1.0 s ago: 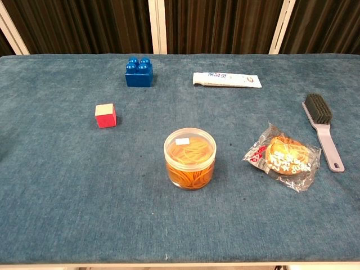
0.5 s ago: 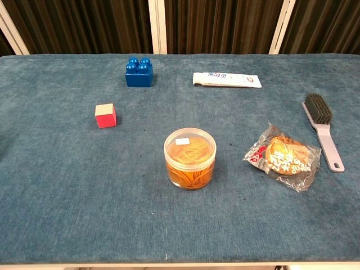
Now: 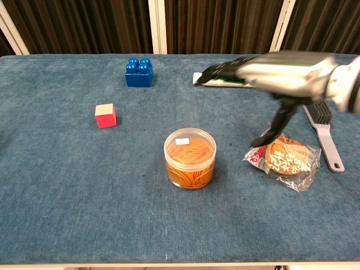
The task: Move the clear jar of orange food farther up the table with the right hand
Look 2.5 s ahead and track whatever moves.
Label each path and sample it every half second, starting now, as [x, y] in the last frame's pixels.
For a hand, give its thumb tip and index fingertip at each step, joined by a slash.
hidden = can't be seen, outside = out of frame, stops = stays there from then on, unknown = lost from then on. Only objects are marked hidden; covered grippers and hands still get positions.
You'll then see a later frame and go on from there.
clear jar with orange contents: [190, 159] [190, 159] [190, 151] [246, 74] [261, 107] [258, 106]
right hand: [252, 145]/[196, 83] [223, 175]/[165, 121] [207, 169]/[168, 128] [251, 92]/[233, 51] [271, 123]/[245, 86] outside

